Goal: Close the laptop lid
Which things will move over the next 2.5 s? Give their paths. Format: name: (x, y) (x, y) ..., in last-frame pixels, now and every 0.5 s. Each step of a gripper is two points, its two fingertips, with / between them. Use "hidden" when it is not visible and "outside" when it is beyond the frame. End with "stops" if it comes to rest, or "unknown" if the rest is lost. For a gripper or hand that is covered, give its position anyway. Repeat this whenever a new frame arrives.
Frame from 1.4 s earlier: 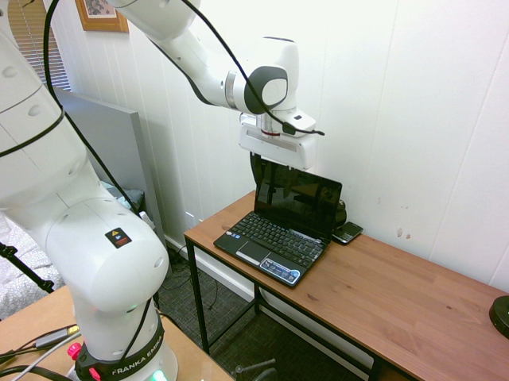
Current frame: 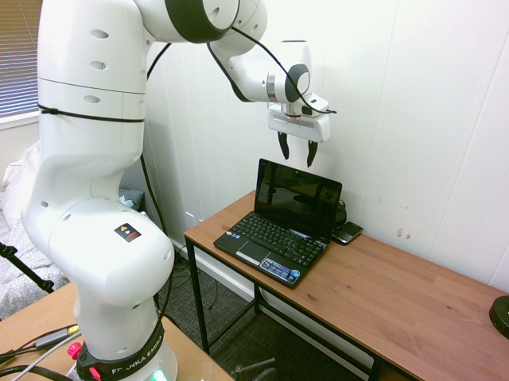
robot gripper: (286, 160)/(309, 167) (292, 166)/(312, 173) (297, 170)/(308, 175) (296, 176)/(301, 178) (291, 183)/(293, 184) (286, 187)/(289, 188)

